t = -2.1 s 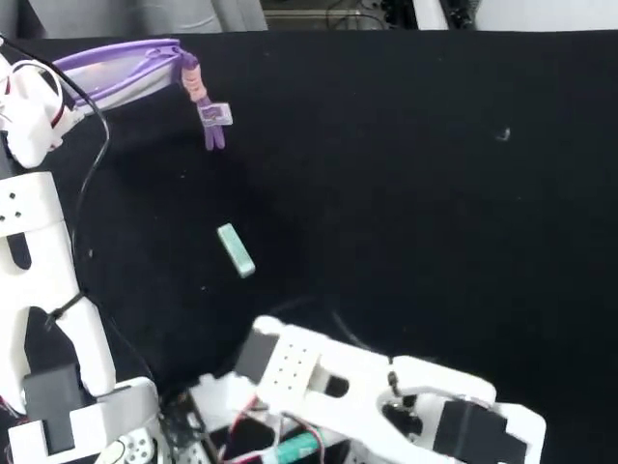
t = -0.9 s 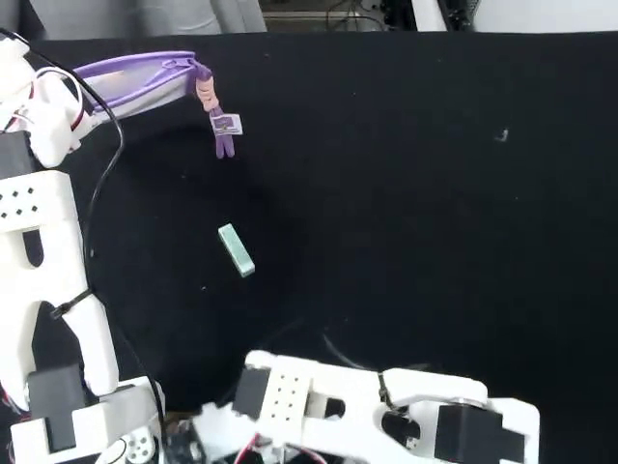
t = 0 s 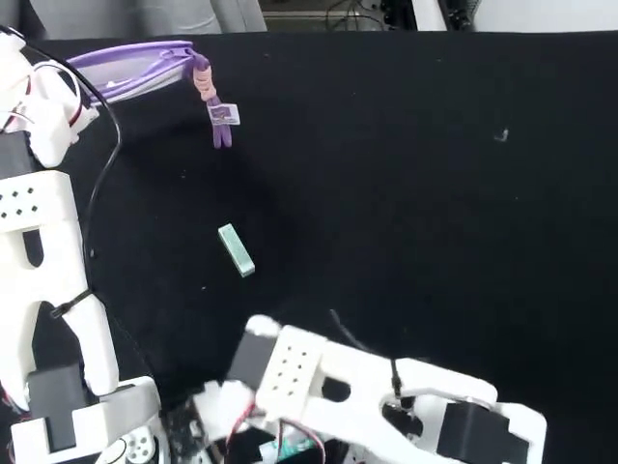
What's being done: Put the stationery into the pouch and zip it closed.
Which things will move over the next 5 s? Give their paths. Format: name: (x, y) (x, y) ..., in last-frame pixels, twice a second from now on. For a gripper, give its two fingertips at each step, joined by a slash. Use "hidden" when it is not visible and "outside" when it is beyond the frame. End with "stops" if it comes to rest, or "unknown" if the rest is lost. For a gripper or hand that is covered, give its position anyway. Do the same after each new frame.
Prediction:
purple mesh zipper pouch: (130, 73) (95, 64) (53, 64) (37, 64) (38, 64) (39, 64) (39, 64) (39, 64) (39, 64) (33, 66) (12, 82)
green and white glue stick: (295, 444) (295, 450) (295, 447) (295, 445) (295, 444) hidden hidden (283, 419) (272, 421) (266, 423) (267, 422)
left gripper: (85, 100)/(80, 90) (53, 96)/(48, 86) (17, 102)/(14, 92) (2, 104)/(0, 95) (2, 104)/(0, 95) (2, 104)/(0, 95) (2, 104)/(0, 95) (2, 104)/(0, 95) (2, 104)/(0, 95) outside outside
right gripper: (299, 456)/(288, 429) (296, 462)/(290, 438) (299, 459)/(290, 434) (299, 457)/(290, 433) (299, 455)/(290, 432) outside outside (279, 404)/(299, 399) (272, 395)/(296, 388) (268, 368)/(296, 354) (270, 365)/(297, 343)

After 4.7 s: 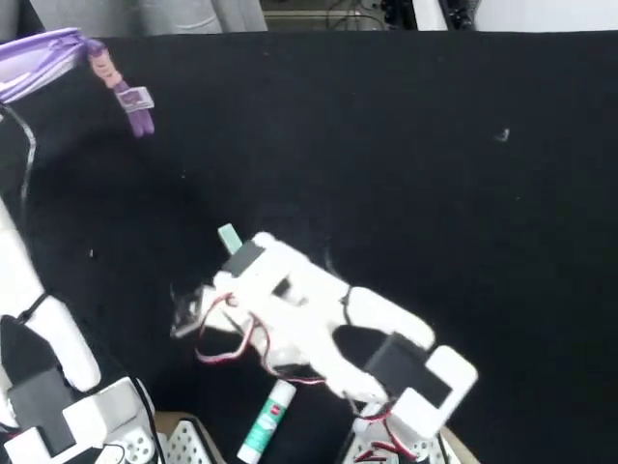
purple mesh zipper pouch: (29, 67) (0, 92) (0, 116) (0, 116) (0, 116) (0, 116) (0, 77) (105, 92) (198, 126) (227, 108) (234, 130)
green and white glue stick: (267, 422) (267, 422) (266, 423) (262, 426) (263, 430) (261, 400) (265, 305) hidden (293, 104) (238, 79) (261, 246)
left gripper: outside outside outside outside outside outside outside (64, 113)/(60, 102) (136, 128)/(133, 117) (169, 136)/(164, 126) (177, 138)/(173, 128)
right gripper: (268, 353)/(297, 336) (270, 373)/(296, 348) (262, 403)/(291, 400) (254, 409)/(282, 410) (257, 416)/(277, 423) (271, 403)/(267, 384) (286, 311)/(283, 293) (320, 221)/(330, 208) (294, 130)/(315, 118) (237, 101)/(259, 86) (254, 145)/(266, 134)

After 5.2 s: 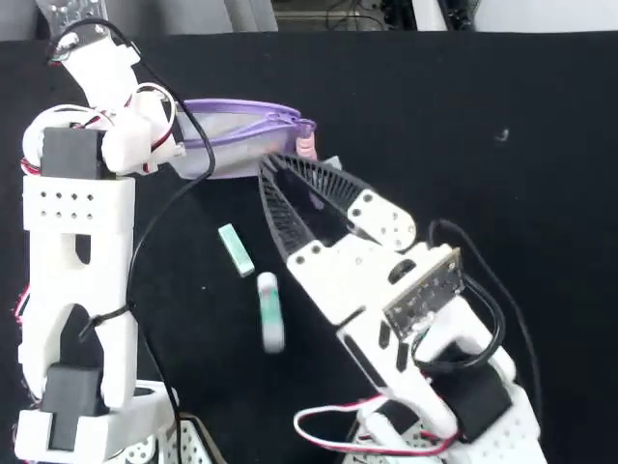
purple mesh zipper pouch: (237, 138) (151, 126) (95, 116) (95, 117) (96, 118) (96, 119) (102, 119) (138, 120) (193, 134) (209, 135) (208, 136)
green and white glue stick: (270, 312) (268, 333) (268, 333) (268, 333) (267, 333) (266, 333) (272, 324) (290, 281) (304, 208) (295, 122) (232, 92)
left gripper: (180, 139)/(177, 129) (100, 132)/(96, 122) (49, 132)/(44, 123) (50, 133)/(45, 123) (51, 134)/(46, 124) (52, 135)/(47, 125) (58, 134)/(53, 125) (91, 132)/(87, 122) (144, 140)/(139, 130) (161, 147)/(157, 136) (162, 148)/(158, 137)
right gripper: (261, 162)/(268, 154) (264, 227)/(278, 217) (259, 267)/(282, 251) (253, 288)/(284, 270) (254, 293)/(282, 282) (255, 299)/(281, 293) (262, 294)/(284, 292) (283, 251)/(304, 250) (302, 178)/(324, 178) (292, 79)/(317, 72) (231, 57)/(256, 45)

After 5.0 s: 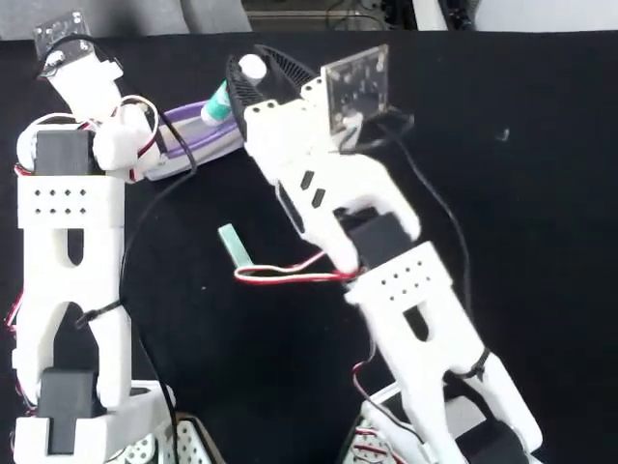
purple mesh zipper pouch: (208, 136) (208, 138) (209, 136) (159, 127) (140, 123) (127, 121) (128, 122) (147, 123) (165, 123) (196, 132) (235, 147)
green and white glue stick: (232, 92) (210, 120) (201, 147) (154, 145) (137, 141) (125, 140) (126, 140) (144, 141) (162, 142) (191, 152) (228, 167)
mint green eraser: (237, 250) (237, 250) (237, 250) (237, 250) (237, 250) hidden hidden hidden (276, 186) (289, 146) (310, 79)
left gripper: (162, 148)/(158, 137) (162, 148)/(158, 137) (162, 148)/(158, 137) (104, 136)/(99, 126) (86, 134)/(81, 123) (75, 134)/(70, 124) (77, 133)/(73, 123) (94, 130)/(90, 120) (111, 128)/(107, 117) (142, 133)/(138, 123) (182, 144)/(179, 133)
right gripper: (231, 57)/(256, 45) (208, 100)/(230, 82) (212, 101)/(285, 72) (254, 110)/(334, 76) (233, 192)/(295, 160) (220, 243)/(266, 216) (227, 243)/(263, 223) (242, 217)/(272, 202) (258, 190)/(281, 181) (273, 138)/(298, 131) (288, 70)/(320, 64)

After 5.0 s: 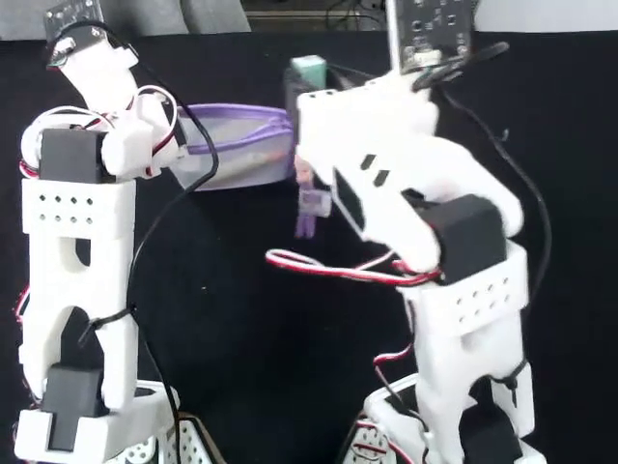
purple mesh zipper pouch: (235, 147) (238, 157) (238, 157) (232, 158) (231, 158) (230, 158) (229, 157) (225, 156) (220, 155) stops
green and white glue stick: (228, 167) (232, 179) (232, 179) (226, 180) (225, 180) (224, 180) (224, 180) (221, 179) (216, 178) stops
mint green eraser: (310, 79) (238, 94) (236, 119) (228, 112) (229, 125) (230, 138) (231, 146) hidden hidden hidden hidden
left gripper: (182, 144)/(179, 133) (184, 148)/(182, 137) (184, 148)/(182, 137) (179, 150)/(176, 139) (177, 151)/(174, 140) (176, 152)/(172, 141) (175, 152)/(171, 142) (171, 151)/(167, 141) (163, 151)/(159, 140) stops
right gripper: (288, 70)/(320, 64) (219, 85)/(250, 77) (218, 111)/(248, 102) (210, 102)/(238, 90) (212, 100)/(252, 80) (214, 98)/(267, 70) (234, 108)/(293, 72) (273, 142)/(327, 104) (279, 167)/(327, 135) (266, 164)/(309, 132) (264, 153)/(303, 128)

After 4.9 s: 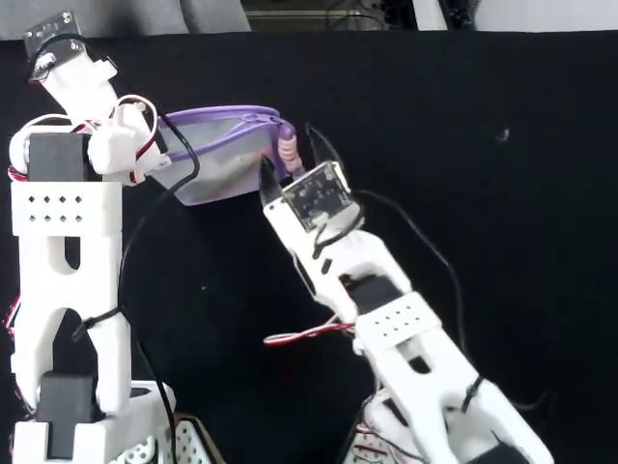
purple mesh zipper pouch: (220, 155) (215, 156) (218, 155) (218, 154) (219, 154) (225, 160) (225, 149) (233, 145) (259, 150) (285, 155) (311, 160)
green and white glue stick: (216, 178) (212, 179) (215, 178) (215, 178) (215, 178) (219, 183) (215, 177) (219, 172) (244, 177) (268, 181) (293, 186)
left gripper: (163, 151)/(159, 140) (159, 151)/(155, 140) (163, 150)/(159, 139) (162, 150)/(158, 139) (163, 150)/(159, 139) (165, 148)/(161, 137) (160, 121)/(157, 110) (181, 108)/(177, 98) (186, 123)/(182, 112) (191, 139)/(188, 127) (196, 154)/(194, 142)
right gripper: (264, 154)/(307, 124) (266, 151)/(286, 143) (267, 149)/(300, 125) (267, 153)/(293, 139) (271, 154)/(292, 143) (281, 160)/(302, 147) (283, 145)/(301, 134) (292, 103)/(312, 91) (323, 74)/(344, 62) (355, 44)/(377, 34) (386, 14)/(409, 5)

